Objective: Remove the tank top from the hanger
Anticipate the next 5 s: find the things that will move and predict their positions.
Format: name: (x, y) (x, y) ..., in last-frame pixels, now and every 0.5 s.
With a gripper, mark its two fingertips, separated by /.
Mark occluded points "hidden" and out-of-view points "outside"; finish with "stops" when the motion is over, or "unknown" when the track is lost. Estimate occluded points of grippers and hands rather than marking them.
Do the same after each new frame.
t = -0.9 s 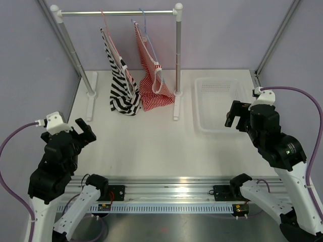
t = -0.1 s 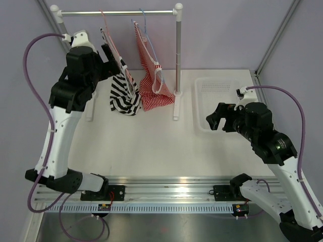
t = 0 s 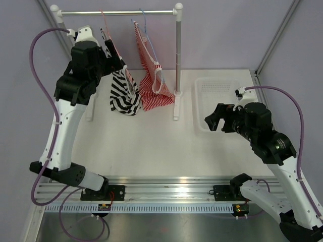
black-and-white striped tank top: (123, 87) (123, 87) (123, 88) (120, 95) (118, 109) (123, 133) (127, 137) (129, 136) (135, 136) (138, 139) (145, 147)
pink hanger: (116, 50) (116, 50) (112, 50) (105, 64) (96, 89) (111, 124) (118, 132) (118, 133) (121, 133) (129, 98) (103, 87)
robot's left gripper: (96, 65)/(118, 58) (113, 51)/(122, 49) (114, 50)/(114, 50) (101, 50)/(101, 50) (99, 92)/(99, 92) (112, 131)/(113, 131) (120, 137)/(120, 137) (118, 138)/(118, 138) (117, 141)/(118, 141) (128, 111)/(128, 111) (106, 97)/(106, 96)
robot's right gripper: (206, 118)/(224, 118) (203, 125)/(219, 124) (200, 126)/(216, 125) (200, 125)/(216, 123) (185, 117)/(197, 113) (140, 117)/(151, 111) (142, 104)/(144, 103) (152, 101)/(152, 101) (160, 97)/(160, 97) (164, 112)/(164, 112) (172, 127)/(172, 127)

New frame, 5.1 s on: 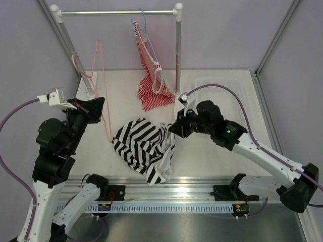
black-and-white striped tank top: (145, 148) (149, 149) (149, 149) (149, 149) (149, 149) (149, 149) (151, 136) (167, 102) (228, 91) (218, 111) (218, 111)
pink hanger: (98, 86) (113, 88) (110, 48) (110, 41) (111, 45) (113, 49) stops
robot's left gripper: (103, 97)/(104, 97) (115, 91)/(115, 91) (111, 48)/(111, 48) (112, 47)/(112, 47) (101, 67)/(117, 59) (81, 105)/(100, 97) (83, 128)/(101, 120) (81, 128)/(100, 120) (81, 128)/(100, 120) (81, 128)/(100, 120) (75, 121)/(95, 113)
robot's right gripper: (169, 129)/(170, 129) (165, 134)/(179, 126) (169, 137)/(183, 130) (170, 138)/(184, 130) (152, 141)/(165, 133) (136, 149)/(147, 138) (145, 137)/(145, 137) (179, 77)/(179, 77) (233, 61)/(233, 61) (212, 97)/(216, 97) (219, 83)/(239, 86)

